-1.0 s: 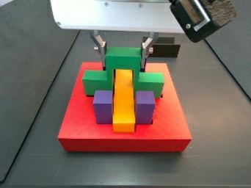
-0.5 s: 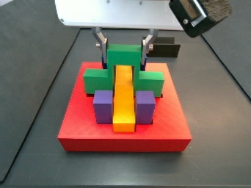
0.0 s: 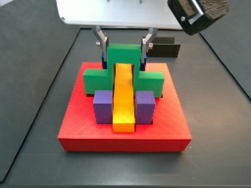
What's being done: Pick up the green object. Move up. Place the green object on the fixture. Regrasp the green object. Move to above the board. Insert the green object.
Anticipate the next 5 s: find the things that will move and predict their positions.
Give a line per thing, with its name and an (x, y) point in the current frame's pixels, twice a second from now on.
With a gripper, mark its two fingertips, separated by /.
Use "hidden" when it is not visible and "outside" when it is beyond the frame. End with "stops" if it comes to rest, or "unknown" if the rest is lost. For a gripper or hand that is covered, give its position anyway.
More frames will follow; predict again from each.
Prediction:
green arch block: (124, 72) (124, 77) (124, 74) (124, 71) (124, 68) (123, 71) (123, 75) (124, 75) (125, 76) (126, 76) (124, 79)
gripper: (133, 59)/(114, 58) (133, 63)/(114, 62) (133, 57)/(113, 56) (130, 57)/(110, 57) (132, 55)/(112, 56) (133, 56)/(114, 57) (131, 64)/(111, 65) (132, 62)/(113, 63) (132, 63)/(113, 64) (134, 64)/(115, 64) (132, 67)/(113, 67)

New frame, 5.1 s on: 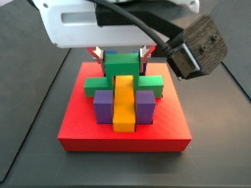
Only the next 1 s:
green arch block: (123, 79) (124, 84) (125, 88)
gripper: (131, 69)/(112, 69) (131, 75)/(113, 75) (134, 82)/(116, 82)

